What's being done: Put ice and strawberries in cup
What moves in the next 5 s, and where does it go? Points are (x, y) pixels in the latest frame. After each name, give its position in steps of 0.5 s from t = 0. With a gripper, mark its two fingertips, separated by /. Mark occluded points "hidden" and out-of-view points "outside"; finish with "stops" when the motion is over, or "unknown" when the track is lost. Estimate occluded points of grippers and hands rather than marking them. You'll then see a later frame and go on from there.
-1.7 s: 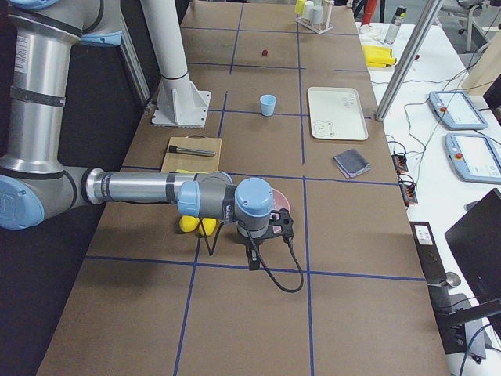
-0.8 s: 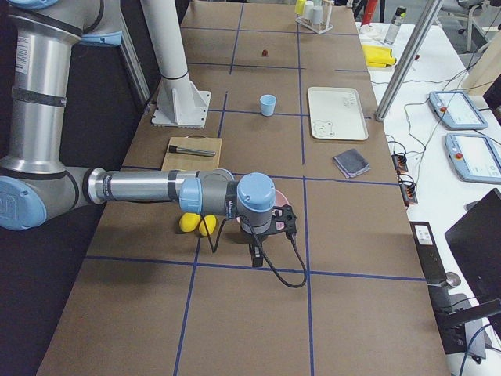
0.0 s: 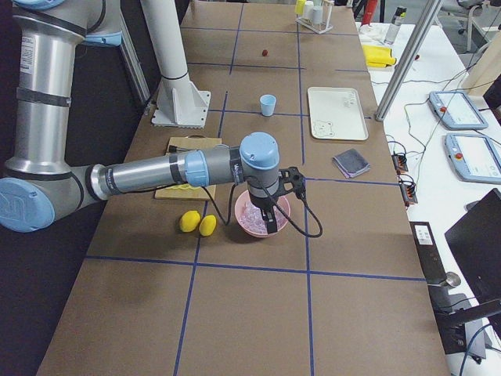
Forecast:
clear ice cube: hidden (271, 220) (271, 220) (271, 220) (272, 220) (273, 218) (275, 217) (276, 208) (274, 182) (273, 156) (274, 131)
black robot gripper: (272, 232)/(270, 225) (277, 223)/(275, 216) (278, 222)/(275, 215) (275, 223)/(273, 217) (273, 221)/(271, 216) (275, 220)/(273, 215) (276, 218)/(274, 214) (277, 208)/(275, 205) (275, 183)/(273, 180) (274, 157)/(273, 155) (274, 132)/(274, 129)

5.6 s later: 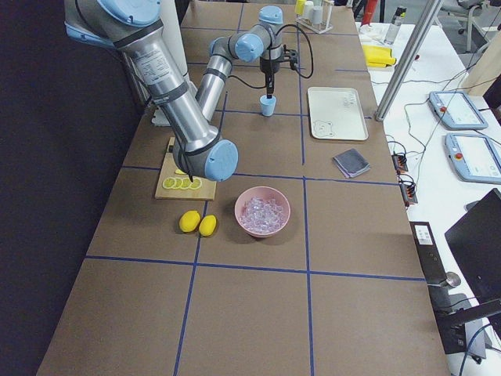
black robot gripper: (270, 98)/(270, 96) (270, 90)/(270, 88) (269, 92)/(269, 90) (268, 96)/(268, 93) (270, 102)/(270, 99) (274, 113)/(275, 109) (279, 124)/(281, 119) (282, 144)/(284, 138) (279, 183)/(284, 178) (276, 195)/(282, 192) (274, 207)/(280, 204)

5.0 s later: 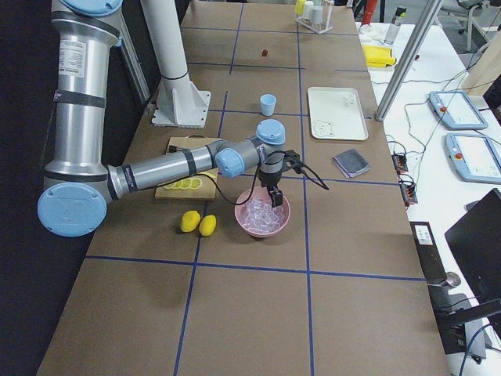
clear ice cube: (262, 209) (262, 209) (262, 209) (262, 209) (262, 209) (261, 206) (267, 200) (272, 194) (278, 185) (282, 161) (274, 123)
black robot gripper: (274, 207)/(280, 204) (269, 207)/(276, 204) (266, 208)/(273, 205) (263, 209)/(270, 207) (260, 210)/(267, 208) (258, 206)/(264, 204) (264, 200)/(269, 199) (270, 194)/(275, 193) (275, 185)/(280, 183) (280, 162)/(284, 160) (274, 124)/(275, 121)

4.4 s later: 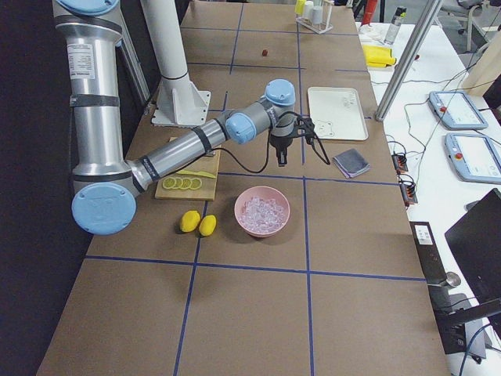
clear ice cube: (283, 165) (275, 127) (270, 107) (268, 99) (266, 91) hidden hidden hidden hidden hidden hidden
black robot gripper: (281, 166)/(285, 164) (274, 128)/(276, 125) (270, 108)/(271, 105) (268, 100)/(269, 97) (266, 91)/(267, 89) (267, 92)/(267, 90) (268, 95)/(268, 92) (270, 101)/(271, 98) (276, 116)/(277, 111) (281, 132)/(283, 126) (278, 160)/(281, 156)

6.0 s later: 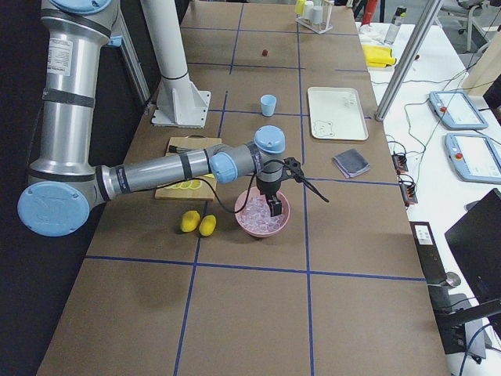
clear ice cube: (265, 220) (265, 220) (265, 220) (265, 220) (265, 220) (265, 219) (265, 219) (265, 211) (267, 203) (268, 194) (271, 164)
black robot gripper: (273, 216)/(279, 213) (272, 219)/(277, 215) (271, 222)/(274, 217) (268, 222)/(271, 218) (265, 222)/(269, 218) (263, 221)/(268, 218) (262, 219)/(267, 217) (263, 212)/(268, 209) (264, 203)/(269, 201) (265, 195)/(271, 193) (269, 165)/(273, 162)

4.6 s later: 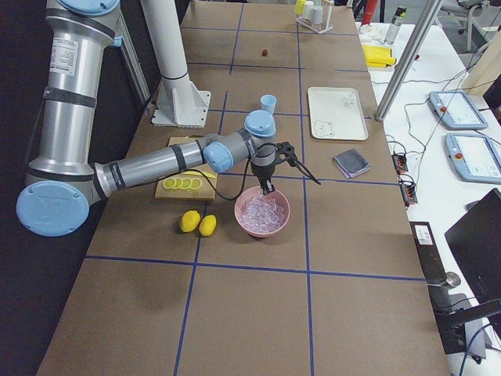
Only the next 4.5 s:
clear ice cube: (268, 193) (271, 157) (274, 122) (277, 95) (274, 95) (272, 95) hidden hidden hidden hidden
black robot gripper: (265, 193)/(271, 191) (269, 159)/(274, 156) (273, 124)/(277, 121) (276, 96)/(278, 93) (274, 96)/(275, 93) (271, 96)/(272, 93) (271, 96)/(272, 93) (271, 96)/(272, 93) (273, 98)/(275, 94) (276, 99)/(277, 95)

